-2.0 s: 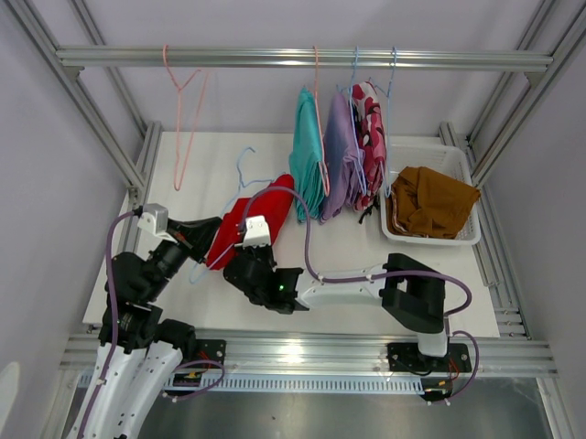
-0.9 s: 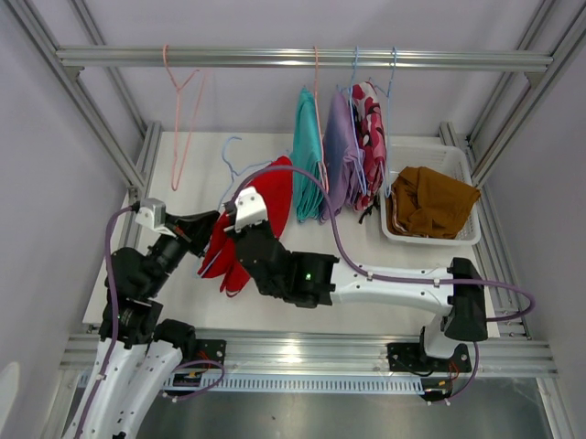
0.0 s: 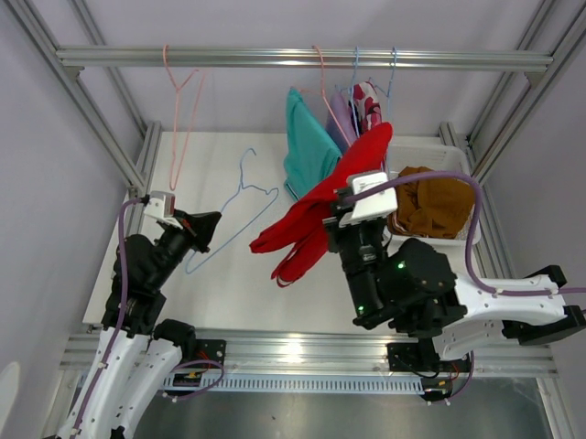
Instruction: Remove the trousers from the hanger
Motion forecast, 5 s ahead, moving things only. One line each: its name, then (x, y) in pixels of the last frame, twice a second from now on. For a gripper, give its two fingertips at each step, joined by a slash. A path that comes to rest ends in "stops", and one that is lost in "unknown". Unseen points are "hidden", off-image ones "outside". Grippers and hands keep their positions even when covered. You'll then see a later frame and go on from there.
red trousers: (325, 203) (391, 205) (458, 206) (467, 208) (440, 203) (436, 198) (432, 192) stops
right gripper: (334, 198)/(342, 194) (388, 194)/(395, 192) (441, 189)/(448, 190) (452, 183)/(459, 185) (429, 169)/(436, 170) (424, 158)/(431, 158) (419, 158)/(426, 158) (410, 157)/(426, 164) (433, 147)/(444, 163) (412, 163)/(424, 172) (420, 160)/(432, 171)

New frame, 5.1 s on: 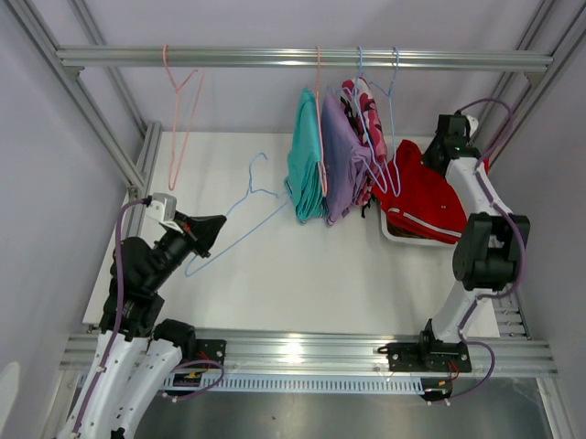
blue wire hanger: (238, 215) (238, 216) (238, 216) (238, 216) (238, 216) (237, 215) (237, 214) (235, 213) (220, 194) (209, 154) (208, 116)
left gripper: (227, 217)/(224, 221) (227, 217)/(224, 221) (227, 217)/(224, 221) (227, 217)/(224, 221) (228, 217)/(225, 221) (226, 216)/(223, 220) (225, 216)/(222, 220) (222, 216)/(220, 220) (205, 200)/(203, 204) (194, 160)/(192, 164) (194, 121)/(194, 126)
right gripper: (422, 159)/(434, 171) (441, 164)/(452, 176) (439, 178)/(452, 189) (422, 182)/(437, 193) (408, 207)/(423, 216) (413, 191)/(428, 201) (429, 192)/(444, 201) (420, 199)/(435, 209) (393, 219)/(411, 229) (369, 263)/(385, 268) (351, 276)/(367, 279)

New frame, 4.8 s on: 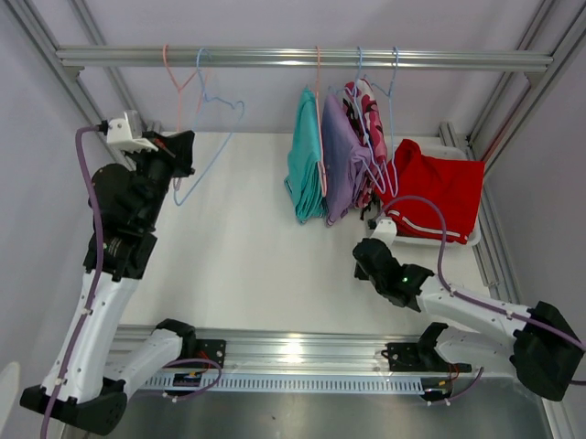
blue wire hanger: (209, 124) (208, 102) (217, 109) (225, 116) (229, 116) (221, 110) (232, 115) stops
left gripper: (194, 132)/(193, 136) (195, 104)/(195, 110) (205, 114)/(205, 119) (213, 125)/(214, 129) (210, 137)/(212, 142) (209, 152)/(220, 155) (286, 134)/(289, 139) (318, 129)/(321, 134) (335, 127)/(337, 131) (339, 128)/(340, 132) (339, 129)/(339, 134)
right gripper: (355, 275)/(372, 279) (343, 278)/(359, 280) (342, 277)/(358, 279) stops

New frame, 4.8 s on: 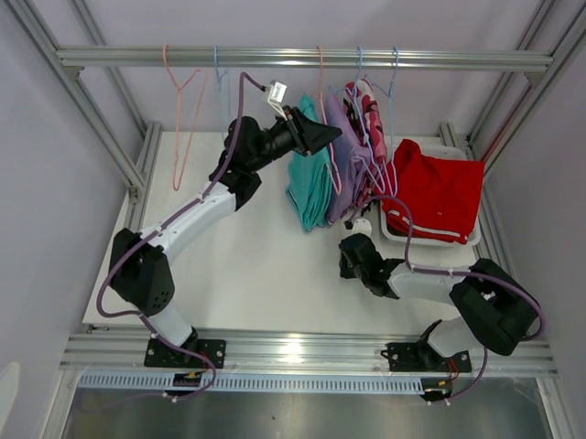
teal trousers: (309, 165) (313, 145) (313, 138) (310, 142) (271, 186) (260, 206) (251, 223) (247, 224) stops
pink wire hanger: (324, 123) (326, 120) (328, 116) (313, 121) (265, 163) (252, 177) (242, 188) (242, 194) stops
left gripper: (341, 129)/(342, 134) (335, 130)/(335, 134) (335, 128)/(335, 132) (323, 133)/(323, 138) (276, 185)/(276, 189) (262, 195)/(263, 200) (252, 204)/(252, 208) (251, 208)/(251, 212) stops
right gripper: (341, 275)/(356, 278) (339, 273)/(355, 276) (339, 273)/(354, 275) (340, 281)/(356, 282) (335, 284)/(352, 282) (318, 292)/(335, 289) (296, 298)/(314, 294) (258, 297)/(277, 289) (252, 300)/(271, 285) (239, 281)/(266, 269) (242, 279)/(266, 266)

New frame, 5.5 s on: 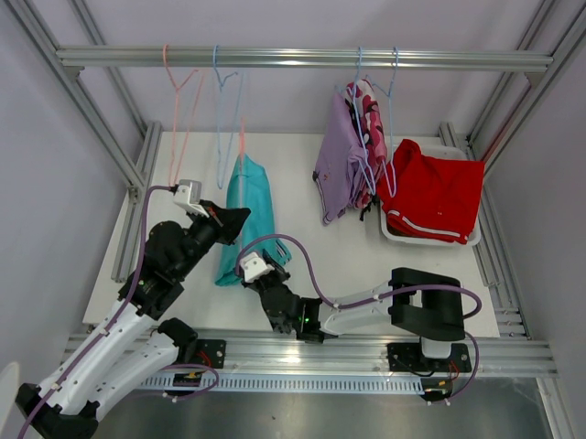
teal trousers: (247, 225) (248, 232) (283, 215) (311, 194) (350, 178) (419, 173) (478, 178) (462, 198) (446, 217) (449, 213) (444, 206)
pink wire hanger: (242, 196) (241, 196) (258, 184) (259, 195) (259, 211) (257, 210) (258, 211) (261, 212) (264, 214) stops
left gripper: (250, 209)/(250, 213) (250, 209)/(250, 213) (250, 209)/(250, 213) (252, 211)/(252, 215) (254, 216)/(253, 221) (253, 216)/(252, 220) (255, 216)/(254, 221) (258, 218)/(257, 222) (260, 219)/(259, 223) stops
right gripper: (245, 277)/(266, 263) (252, 263)/(260, 260) (291, 237)/(299, 234) (339, 193)/(347, 189) (367, 168)/(375, 164) (451, 165)/(459, 161) (515, 172)/(523, 169) (482, 188)/(490, 188) (450, 205)/(457, 207) (445, 195)/(452, 197) (437, 182)/(444, 183)

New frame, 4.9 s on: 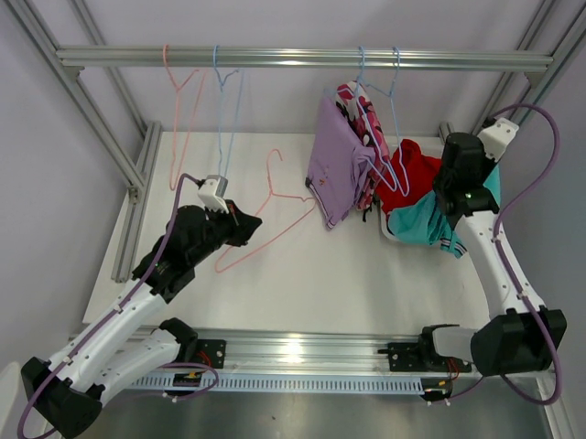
teal trousers: (445, 209) (439, 196) (432, 189) stops
right gripper: (439, 184)/(447, 185) (427, 173)/(434, 174) (422, 170)/(431, 173) (428, 185)/(439, 192) (435, 200)/(447, 212) (443, 175)/(456, 188) (423, 175)/(437, 188) (409, 176)/(423, 190) (409, 183)/(424, 197) (412, 206)/(427, 219) (415, 209)/(429, 221)

